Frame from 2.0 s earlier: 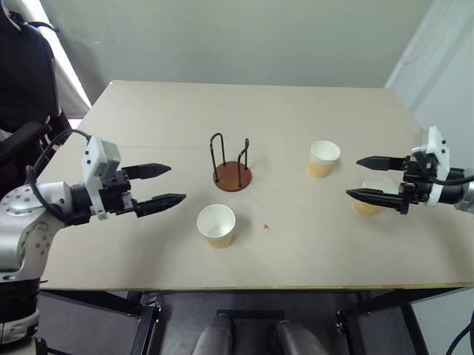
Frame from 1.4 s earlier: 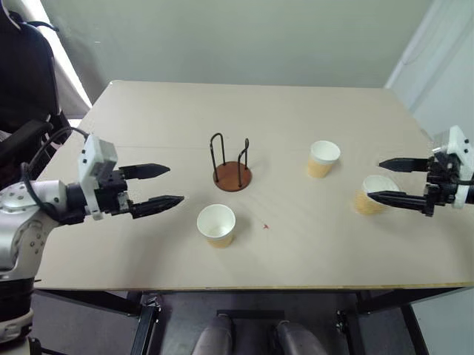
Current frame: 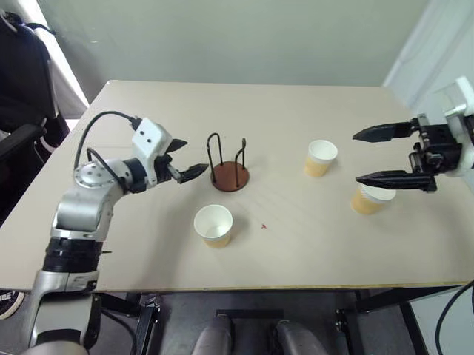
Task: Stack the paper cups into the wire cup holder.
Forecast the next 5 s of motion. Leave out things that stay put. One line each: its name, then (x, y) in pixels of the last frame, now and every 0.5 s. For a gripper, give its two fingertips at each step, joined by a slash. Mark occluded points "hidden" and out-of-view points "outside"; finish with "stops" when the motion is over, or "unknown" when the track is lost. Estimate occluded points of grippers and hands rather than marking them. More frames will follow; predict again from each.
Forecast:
wire cup holder with wooden base: (229, 167) (231, 166) (235, 166) (255, 181) (279, 201) (283, 213) (278, 223) (278, 223) (274, 223) (273, 223) (270, 223)
white and tan paper cup: (214, 226) (217, 225) (221, 224) (223, 224) (225, 223) (225, 223) (225, 223) (225, 223) (219, 226) (218, 226) (213, 227)
left gripper: (187, 143)/(209, 165) (203, 147)/(221, 164) (217, 146)/(232, 159) (246, 163)/(251, 169) (276, 182)/(277, 186) (281, 194)/(282, 198) (276, 198)/(278, 208) (262, 180)/(267, 208) (220, 152)/(219, 196) (187, 166)/(188, 212) (185, 171)/(189, 218)
right gripper: (353, 138)/(355, 179) (355, 143)/(358, 187) (356, 148)/(358, 195) (357, 148)/(358, 196) (358, 148)/(358, 196) (361, 148)/(360, 196) (361, 149)/(359, 197) (360, 150)/(359, 197) (374, 165)/(370, 201) (373, 180)/(372, 211) (370, 189)/(369, 212)

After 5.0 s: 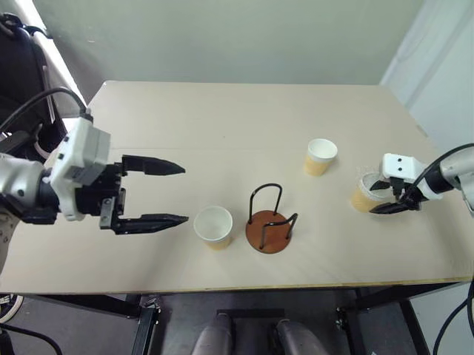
wire cup holder with wooden base: (270, 223) (270, 223) (266, 222) (265, 222) (264, 222) (262, 223) stops
white and tan paper cup: (372, 192) (362, 189) (300, 183) (276, 196) (267, 214) (267, 216) (267, 216) (267, 216) (261, 216) stops
white and tan paper cup: (320, 157) (318, 156) (316, 156) (315, 156) (314, 156) (313, 155) (313, 155) (300, 137) (268, 176) (273, 190) (262, 212)
white and tan paper cup: (213, 227) (213, 227) (209, 227) (208, 227) (207, 227) (204, 229) stops
left gripper: (185, 171)/(189, 218) (181, 169)/(186, 215) (175, 169)/(182, 213) (175, 173)/(183, 217) (173, 176)/(182, 220) (173, 179)/(183, 223) (169, 181)/(180, 226) (168, 181)/(179, 226) (173, 180)/(183, 225) (174, 183)/(184, 227) (173, 186)/(180, 232)
right gripper: (370, 189)/(369, 212) (367, 188)/(362, 197) (316, 181)/(309, 194) (292, 183)/(291, 203) (288, 171)/(294, 201) (305, 141)/(305, 172) (308, 157)/(305, 173) (306, 138)/(301, 148) (285, 177)/(280, 192) (284, 192)/(281, 205) (273, 177)/(293, 219)

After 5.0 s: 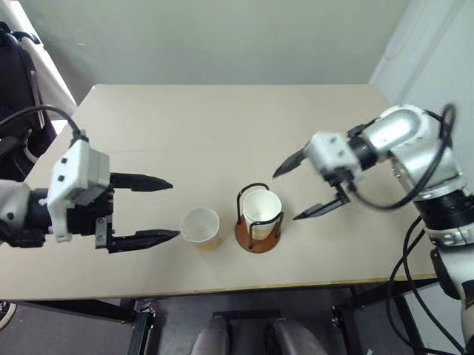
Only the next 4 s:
wire cup holder with wooden base: (258, 223) (259, 224) (260, 224) (261, 224) (263, 224) (267, 225) (272, 225) stops
white and tan paper cup: (261, 216) (262, 217) (262, 218) (264, 218) (267, 218) (272, 219) (278, 219) stops
white and tan paper cup: (262, 212) (262, 214) (263, 214) (265, 214) (268, 214) (272, 216) (278, 215) stops
white and tan paper cup: (201, 229) (201, 230) (202, 231) (203, 229) (214, 218) (264, 184) (276, 186) (280, 211) (280, 211)
left gripper: (173, 186)/(180, 232) (189, 210)/(182, 253) (202, 229)/(189, 264) (204, 239)/(201, 250) (211, 224)/(211, 229) (257, 188)/(257, 195) (268, 192)/(268, 199) (286, 175)/(264, 210) (190, 167)/(190, 203)
right gripper: (273, 177)/(293, 219) (325, 171)/(341, 218) (361, 171)/(373, 223) (367, 175)/(376, 229) (367, 173)/(372, 226) (367, 170)/(368, 224) (373, 174)/(370, 229) (375, 175)/(372, 229) (390, 187)/(387, 227)

